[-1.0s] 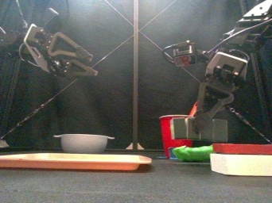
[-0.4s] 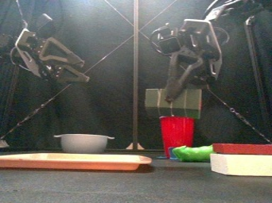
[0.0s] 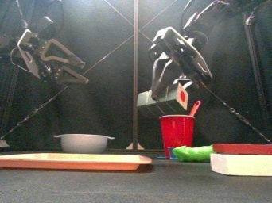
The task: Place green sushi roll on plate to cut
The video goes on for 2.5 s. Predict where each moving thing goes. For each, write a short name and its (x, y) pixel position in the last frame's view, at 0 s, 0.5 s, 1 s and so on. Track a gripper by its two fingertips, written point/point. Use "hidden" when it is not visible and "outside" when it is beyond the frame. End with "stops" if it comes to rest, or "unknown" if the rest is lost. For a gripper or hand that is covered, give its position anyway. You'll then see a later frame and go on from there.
green sushi roll: (163, 100) (145, 105) (130, 120) (127, 126) (124, 131) (122, 137)
robot's left gripper: (86, 79)/(82, 65) (83, 79)/(79, 66) (75, 69)/(71, 55) (73, 72)/(69, 58) stops
robot's right gripper: (151, 90)/(168, 105) (133, 96)/(152, 108) (117, 112)/(138, 122) (118, 107)/(141, 119) (114, 117)/(138, 131) (112, 126)/(139, 140)

